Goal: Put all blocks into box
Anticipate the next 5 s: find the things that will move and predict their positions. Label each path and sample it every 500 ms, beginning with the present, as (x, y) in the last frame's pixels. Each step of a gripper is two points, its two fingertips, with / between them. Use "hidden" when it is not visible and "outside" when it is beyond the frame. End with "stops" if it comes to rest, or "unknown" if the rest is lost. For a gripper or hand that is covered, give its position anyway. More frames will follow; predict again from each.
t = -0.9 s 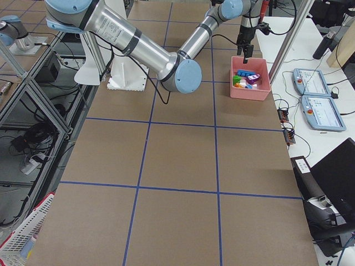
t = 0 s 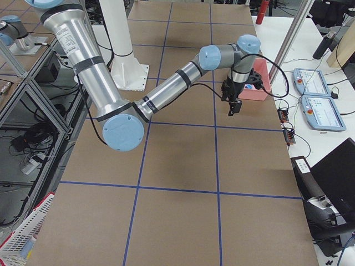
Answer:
robot's right gripper: (224, 101)/(231, 114) (215, 121)/(220, 138) (200, 144)/(203, 162) (187, 159)/(188, 178) (184, 163)/(184, 183) (184, 165)/(183, 185) (187, 165)/(186, 185) stops

